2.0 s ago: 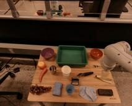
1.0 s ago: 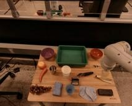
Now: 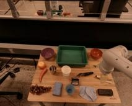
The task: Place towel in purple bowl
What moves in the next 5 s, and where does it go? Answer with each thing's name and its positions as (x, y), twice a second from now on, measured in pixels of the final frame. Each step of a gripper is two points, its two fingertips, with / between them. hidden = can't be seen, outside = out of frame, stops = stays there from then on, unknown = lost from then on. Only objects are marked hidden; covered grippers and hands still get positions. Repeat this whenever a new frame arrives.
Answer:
light blue towel: (88, 93) (88, 93) (88, 93) (88, 93) (88, 93) (88, 93) (88, 93) (88, 93) (88, 95) (88, 96) (86, 98)
robot's right gripper: (102, 82)/(97, 67) (102, 96)/(95, 78) (95, 94)/(87, 80) (95, 95)/(87, 80) (95, 96)/(87, 81) (96, 98)/(88, 83) (96, 99)/(88, 84) (97, 101)/(89, 86) (96, 104)/(89, 89) (94, 101)/(90, 92) (92, 97)/(92, 96)

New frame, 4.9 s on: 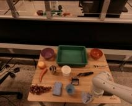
light blue towel: (87, 98) (82, 99) (78, 100) (74, 88) (74, 85) (73, 85) (62, 82) (54, 68) (52, 60) (53, 60) (49, 54)
robot's right gripper: (93, 98)/(92, 96) (87, 99)/(87, 98) (83, 97)/(82, 96) (78, 82)/(78, 81) (77, 80)/(77, 79) (77, 80)/(76, 79) (67, 76)/(66, 76) (56, 62)/(55, 61) (53, 56)/(52, 55) (54, 55)/(53, 54) (51, 50)/(50, 50)

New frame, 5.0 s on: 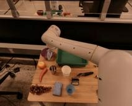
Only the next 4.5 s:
light blue towel: (49, 54) (46, 52) (45, 52) (44, 51) (44, 51) (45, 52) (44, 51) (44, 51) (47, 52) (47, 52)
robot's right gripper: (51, 50)/(50, 50) (48, 48)/(48, 48) (49, 48)/(49, 47) (46, 48)/(45, 48) (46, 48)/(46, 47) (47, 49)/(46, 48) (45, 49)/(44, 49) (46, 49)/(46, 48) (48, 49)/(47, 47) (51, 52)/(46, 45)

